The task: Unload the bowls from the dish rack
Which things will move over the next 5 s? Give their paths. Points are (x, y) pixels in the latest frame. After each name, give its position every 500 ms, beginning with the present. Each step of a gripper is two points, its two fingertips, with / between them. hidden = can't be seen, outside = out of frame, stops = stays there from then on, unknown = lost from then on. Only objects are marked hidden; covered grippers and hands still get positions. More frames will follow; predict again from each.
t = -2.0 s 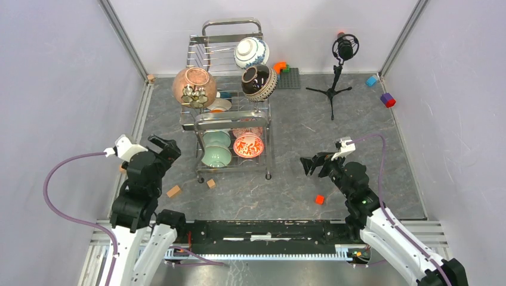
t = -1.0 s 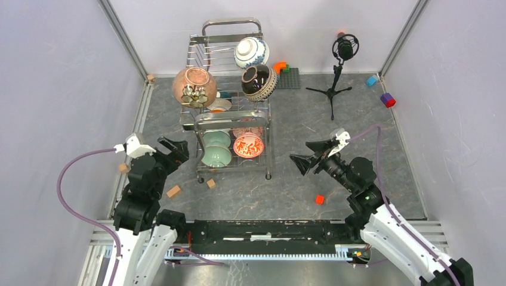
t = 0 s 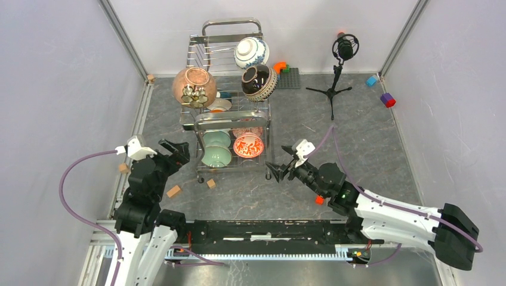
robot's right gripper: (266, 161)/(281, 146) (287, 107)/(308, 98) (288, 88)/(292, 86) (288, 88)/(285, 86) (284, 87)/(281, 85) (280, 88)/(277, 87) (275, 85)/(272, 85) (272, 83)/(269, 82) (269, 79)/(266, 79) (265, 81)/(264, 81) (262, 77)/(262, 77)

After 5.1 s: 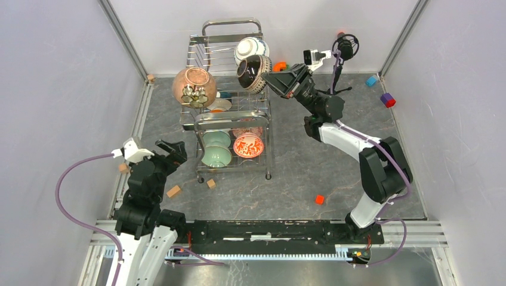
black patterned bowl: (255, 73) (245, 70) (271, 75) (301, 99) (324, 134) (321, 149) (312, 164) stops
pink floral bowl: (195, 87) (195, 87) (195, 87) (195, 87) (195, 87) (195, 87) (195, 87) (195, 87) (198, 83) (204, 76) (216, 72)
metal dish rack: (229, 103) (229, 103) (229, 103) (229, 103) (229, 103) (229, 103) (229, 103) (229, 103) (232, 99) (238, 92) (247, 87)
white and blue bowl: (251, 53) (251, 53) (251, 53) (251, 53) (251, 53) (251, 53) (251, 53) (251, 53) (253, 49) (256, 42) (260, 35)
robot's left gripper: (164, 154)/(181, 142) (145, 160)/(162, 144) (139, 137)/(156, 121) (155, 99)/(172, 88) (162, 98)/(182, 92) (150, 142)/(171, 130) (166, 166)/(185, 155) (184, 165)/(202, 161) (198, 155)/(209, 154) (215, 142)/(218, 142) (232, 135)/(235, 136)
robot's right gripper: (262, 74)/(261, 74) (252, 71)/(251, 70) (274, 77)/(274, 77) (315, 111)/(316, 111) (315, 144)/(316, 143) (313, 154)/(313, 154) (302, 174)/(303, 174) stops

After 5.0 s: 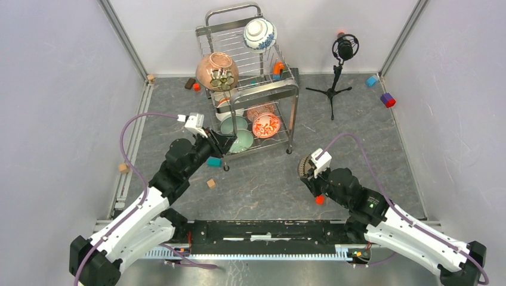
black patterned bowl: (310, 167) (304, 171) (287, 177) (283, 186) (281, 194) (276, 203) (274, 204) (273, 205) (272, 206) (268, 207) (261, 205)
robot's left gripper: (232, 135)/(235, 135) (197, 155)/(214, 151) (208, 181)/(224, 175) (214, 189)/(231, 186) (229, 192)/(249, 196) (242, 194)/(262, 199) (247, 198)/(263, 203) (252, 198)/(261, 201) (257, 200)/(259, 201) (255, 203)/(255, 203) (249, 200)/(249, 200)
robot's right gripper: (301, 177)/(302, 177) (298, 180)/(298, 180) (280, 196)/(281, 195) (279, 202)/(279, 201) (279, 210)/(279, 209) (278, 218)/(278, 217) (275, 220)/(275, 219) (276, 219)/(275, 218) (274, 220)/(273, 219) (269, 231)/(266, 208) (263, 209)/(279, 187)

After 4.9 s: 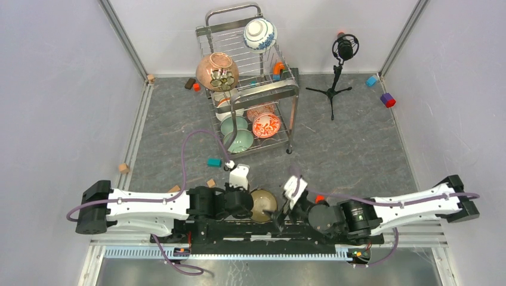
black patterned bowl: (262, 205) (256, 204) (255, 203) (255, 203) (256, 203) (257, 202) (258, 202) (261, 200) (265, 199) (290, 177) (317, 154)
robot's left gripper: (249, 200)/(249, 200) (242, 201)/(242, 201) (242, 201)/(242, 201) (242, 201)/(242, 201) (242, 201)/(242, 201) (242, 199)/(242, 199) (243, 199)/(243, 199) (245, 198)/(245, 198) (248, 197)/(251, 197) (246, 196)/(266, 195) (236, 192)/(257, 192)
robot's right gripper: (263, 208)/(279, 186) (268, 187)/(284, 178) (265, 190)/(280, 180) (262, 194)/(276, 184) (259, 197)/(276, 185) (275, 194)/(278, 192) (268, 199)/(277, 194) (269, 198)/(273, 196) (276, 192)/(276, 192) (287, 190)/(287, 190) (329, 148)/(329, 148)

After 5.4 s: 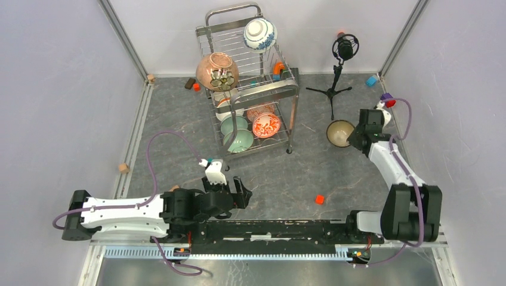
black patterned bowl: (341, 134) (351, 121) (352, 112) stops
robot's left gripper: (230, 191)/(250, 192) (228, 190)/(247, 190) (225, 188)/(245, 188) (223, 188)/(243, 188) (222, 188)/(243, 188) (213, 175)/(234, 174) (194, 137)/(218, 138) (184, 82)/(213, 78) (190, 85)/(208, 75) (194, 94)/(201, 80) (194, 87)/(193, 75)
robot's right gripper: (354, 141)/(354, 141) (362, 128)/(362, 128) (363, 121)/(363, 121) (363, 123)/(363, 123) (360, 109)/(371, 119) (352, 92)/(364, 101) (320, 145)/(332, 146) (308, 159)/(317, 155) (309, 159)/(318, 155) (324, 152)/(324, 152) (312, 154)/(322, 154)

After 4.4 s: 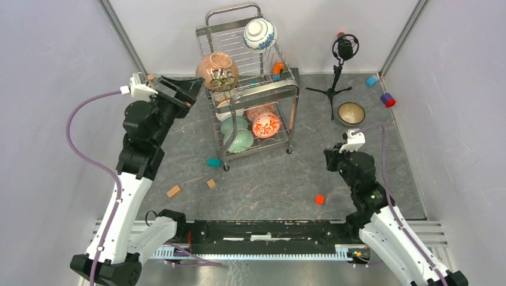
pink floral bowl: (217, 72) (217, 72) (217, 72) (217, 72) (217, 72) (217, 71) (216, 69) (217, 66) (219, 63) (220, 59) (221, 49)
robot's left gripper: (193, 93)/(203, 79) (192, 90)/(192, 76) (201, 84)/(198, 73) (204, 79)/(199, 70) (206, 74)/(201, 69) (206, 72)/(203, 69) (205, 67)/(202, 65) (206, 59)/(204, 58) (212, 52)/(211, 51) (213, 49)/(213, 48) (215, 37)/(214, 37)
robot's right gripper: (325, 150)/(325, 150) (318, 155)/(318, 155) (307, 152)/(319, 152) (306, 152)/(317, 151) (306, 152)/(317, 150) (306, 152)/(317, 151) (305, 154)/(316, 152) (305, 154)/(316, 152) (305, 154)/(316, 152) (305, 143)/(320, 143) (312, 135)/(327, 139)

